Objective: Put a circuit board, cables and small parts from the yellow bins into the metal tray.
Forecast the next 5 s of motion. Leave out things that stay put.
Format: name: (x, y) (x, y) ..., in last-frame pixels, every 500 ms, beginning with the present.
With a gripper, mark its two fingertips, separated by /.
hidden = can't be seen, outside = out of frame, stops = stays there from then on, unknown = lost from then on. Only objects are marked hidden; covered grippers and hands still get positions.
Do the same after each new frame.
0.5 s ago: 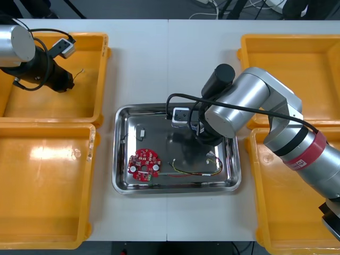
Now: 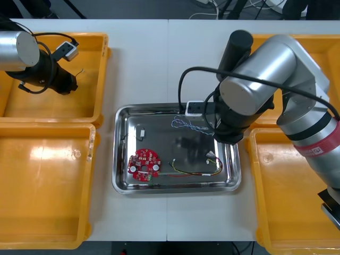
small silver motor with thin wire: (74, 81) (74, 81) (74, 81) (74, 81) (73, 81) (69, 82) (66, 82) hidden hidden hidden hidden
robot's left gripper: (75, 88)/(63, 80) (76, 86)/(64, 79) (76, 87)/(64, 80) (78, 90)/(67, 83) (74, 89)/(72, 87) (68, 92)/(66, 90) (66, 84)/(64, 82) (76, 80)/(73, 78) (107, 84)/(104, 82) (138, 102)/(135, 101) (151, 124)/(147, 123)
robot's right gripper: (219, 138)/(220, 121) (242, 109)/(248, 92) (288, 88)/(303, 75) (330, 85)/outside (339, 100)/outside outside (339, 127)/outside (333, 132)/outside (329, 140)/outside (333, 139)/outside (332, 141)/outside

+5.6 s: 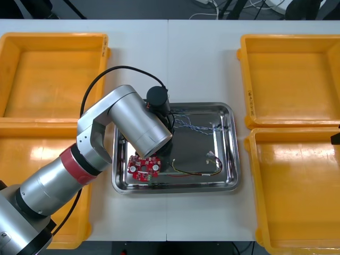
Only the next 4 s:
robot's left gripper: (156, 133)/(153, 132) (162, 134)/(149, 130) (166, 134)/(151, 131) (164, 135)/(147, 132) (140, 122)/(122, 121) (107, 111)/(89, 108) (73, 98)/(54, 97) (39, 111)/(19, 109) (21, 122)/outside

